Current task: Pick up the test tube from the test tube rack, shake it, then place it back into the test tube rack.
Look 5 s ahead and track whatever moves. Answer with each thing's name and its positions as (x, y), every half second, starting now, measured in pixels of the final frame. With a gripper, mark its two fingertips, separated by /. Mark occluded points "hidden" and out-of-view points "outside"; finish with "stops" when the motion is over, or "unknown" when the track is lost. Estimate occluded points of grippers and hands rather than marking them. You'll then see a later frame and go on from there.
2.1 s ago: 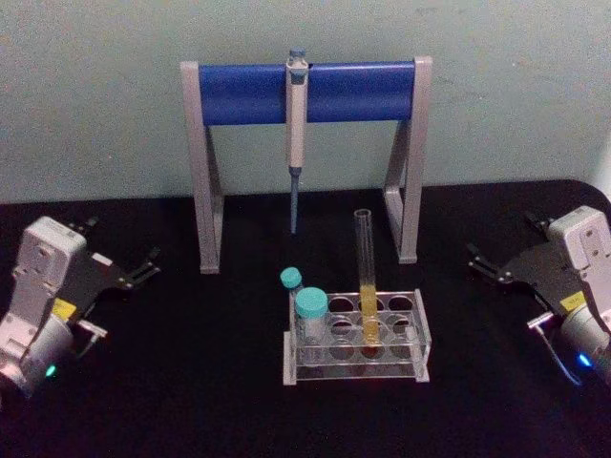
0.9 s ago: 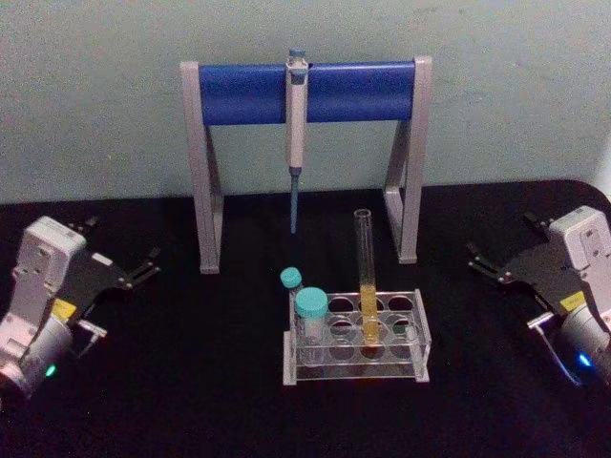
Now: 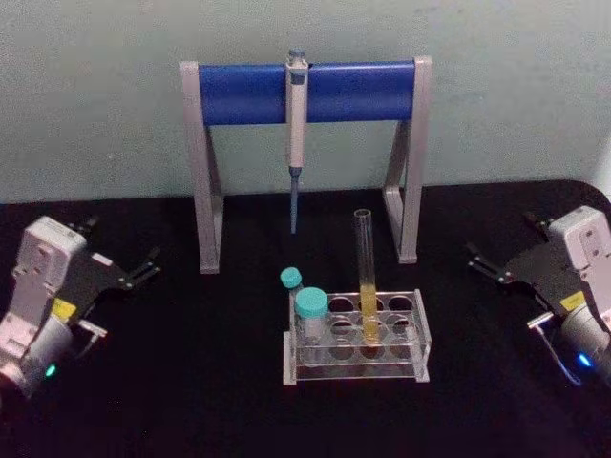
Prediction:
robot's right gripper: (474, 245)/(529, 214) (474, 245)/(529, 214) (454, 249)/(507, 218) (416, 260)/(466, 226) (372, 269)/(419, 231) (352, 268)/(396, 233) (337, 267)/(380, 233) (332, 266)/(375, 233) (335, 263)/(372, 235) (345, 256)/(363, 242) (350, 253)/(360, 245)

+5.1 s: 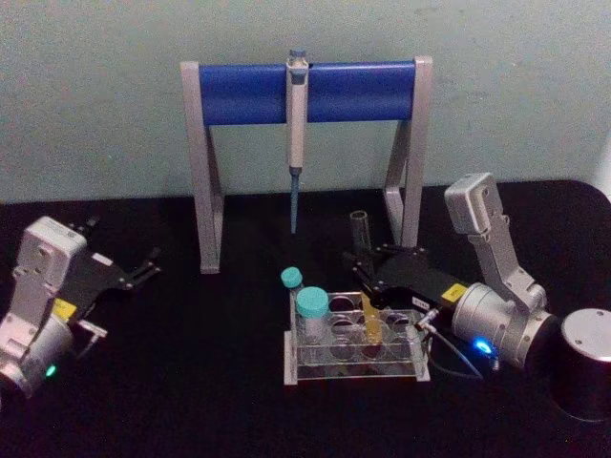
glass test tube with yellow liquid: (367, 279) (368, 270) (377, 248) (369, 215) (375, 201) (377, 210) (366, 230) (369, 223) (381, 197) (401, 203) (394, 240)
robot's right gripper: (350, 253)/(360, 245) (353, 246)/(364, 237) (364, 224)/(375, 215) (354, 185)/(365, 176) (355, 176)/(367, 167) (395, 186)/(407, 178) (365, 222)/(377, 212) (341, 187)/(353, 178) (369, 171)/(382, 163) (389, 176)/(401, 168) (386, 216)/(399, 207)

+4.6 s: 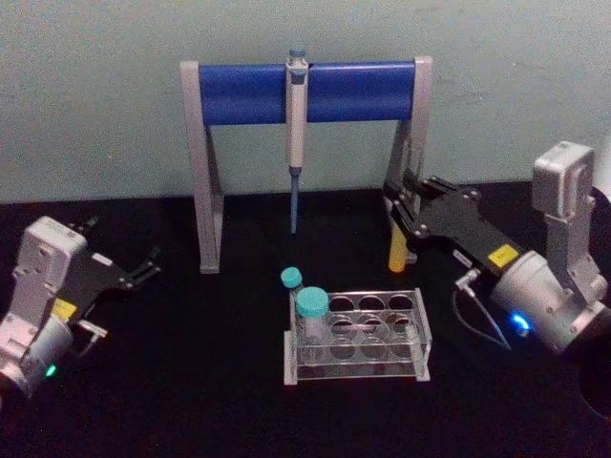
glass test tube with yellow liquid: (406, 205) (391, 249) (379, 221) (372, 200) (387, 210) (402, 219) (394, 215) (381, 207) (374, 203) stops
robot's right gripper: (393, 180)/(406, 172) (376, 223)/(388, 213) (341, 199)/(353, 189) (362, 172)/(374, 164) (371, 171)/(383, 163) (394, 187)/(406, 179) (360, 217)/(371, 207) (345, 186)/(356, 177) (367, 177)/(379, 169) stops

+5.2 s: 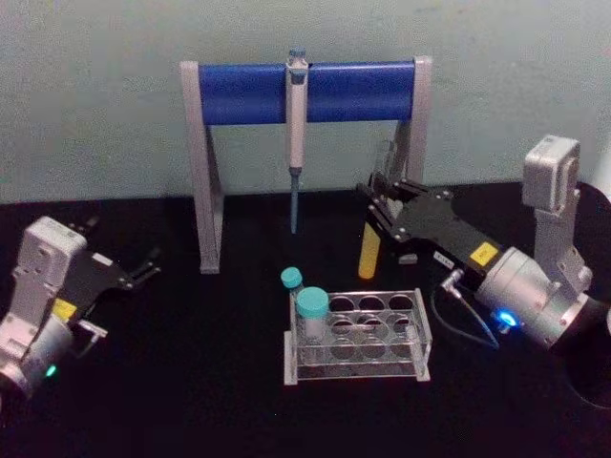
glass test tube with yellow liquid: (376, 210) (378, 237) (378, 246) (378, 255) (377, 267) (375, 276) (373, 279) (372, 280) stops
robot's right gripper: (364, 184)/(375, 175) (367, 210)/(378, 201) (366, 218)/(377, 209) (365, 231)/(376, 223) (364, 244)/(374, 236) (362, 252)/(373, 244) (361, 255)/(371, 248) (361, 255)/(372, 248) (349, 262)/(381, 240) (344, 266)/(387, 237) (369, 271)/(415, 240)

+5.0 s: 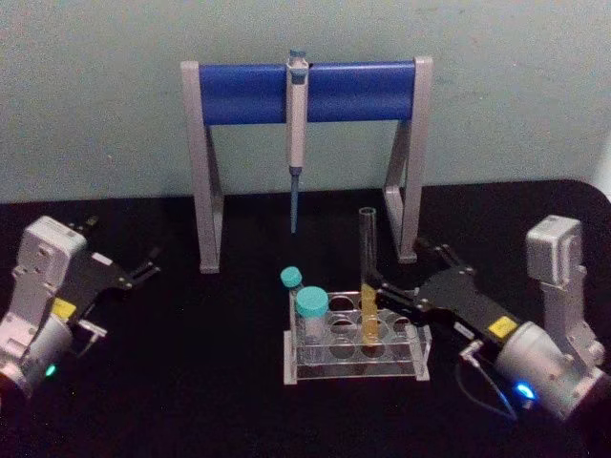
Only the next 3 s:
robot's right gripper: (370, 271)/(416, 240) (450, 264)/(508, 245) (441, 297)/(497, 281) (436, 303)/(490, 287) stops

